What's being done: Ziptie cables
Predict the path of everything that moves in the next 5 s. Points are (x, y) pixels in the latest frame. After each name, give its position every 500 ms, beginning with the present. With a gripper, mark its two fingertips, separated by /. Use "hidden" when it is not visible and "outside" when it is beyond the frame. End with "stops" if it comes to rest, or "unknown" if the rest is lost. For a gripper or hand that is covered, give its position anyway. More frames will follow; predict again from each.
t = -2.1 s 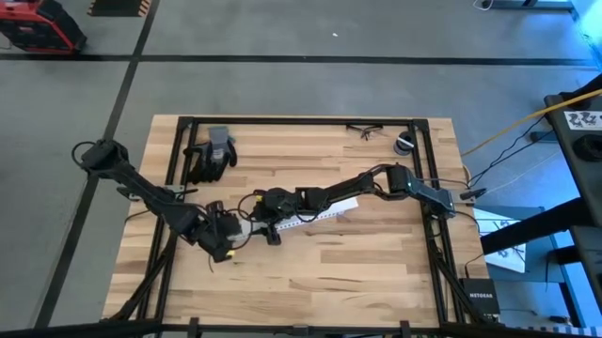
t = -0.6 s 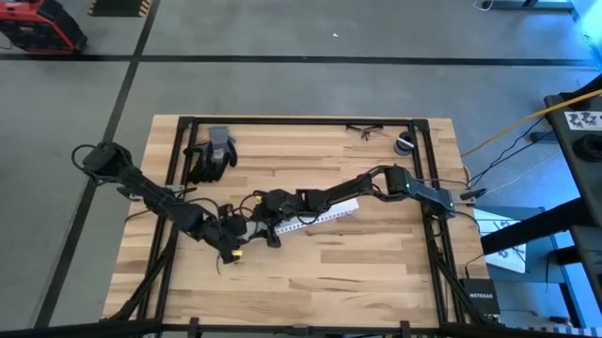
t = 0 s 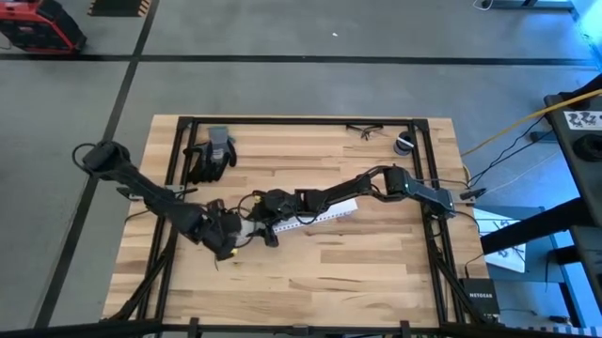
robot's left gripper: (234, 221)/(237, 236) (234, 229)/(236, 241) (241, 233)/(241, 238) (248, 233)/(248, 235) (249, 232)/(250, 235) (239, 233)/(240, 243) (237, 225)/(238, 233) (236, 223)/(238, 235) (231, 213)/(236, 229) (235, 222)/(239, 238) (237, 227)/(238, 244)

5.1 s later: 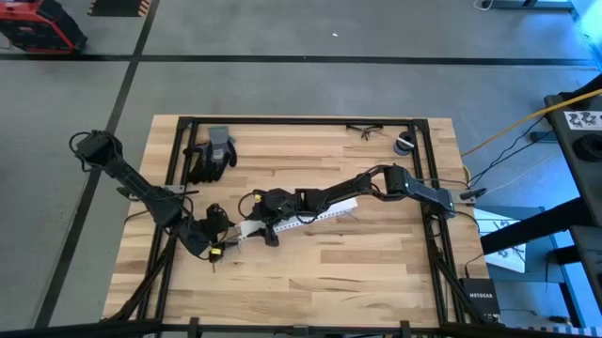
robot's right gripper: (248, 233)/(246, 220) (247, 232)/(246, 219) (246, 231)/(245, 219) (246, 232)/(245, 219) (245, 233)/(244, 220) (241, 233)/(240, 220) (240, 232)/(239, 219) (244, 232)/(243, 216) (258, 221)/(256, 204) (270, 216)/(266, 199) (269, 214)/(266, 197)

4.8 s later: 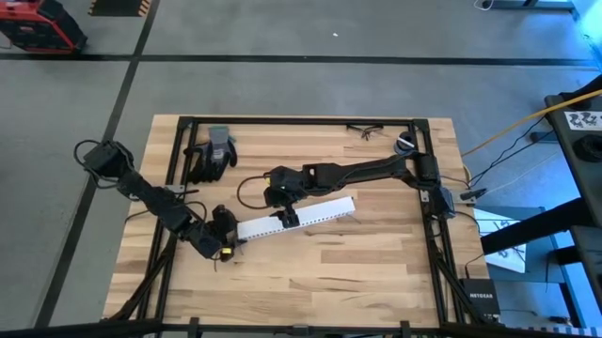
robot's left gripper: (242, 225)/(245, 240) (238, 231)/(238, 254) (233, 211)/(231, 235) (243, 181)/(244, 205) (238, 168)/(241, 190) (230, 168)/(232, 190) (232, 176)/(233, 197) (232, 174)/(233, 196) stops
robot's right gripper: (269, 214)/(266, 197) (271, 211)/(268, 194) (286, 196)/(284, 177) (307, 170)/(310, 154) (337, 170)/(341, 155) (359, 166)/(364, 151) (361, 189)/(360, 173) (365, 187)/(366, 172) (371, 186)/(372, 171) stops

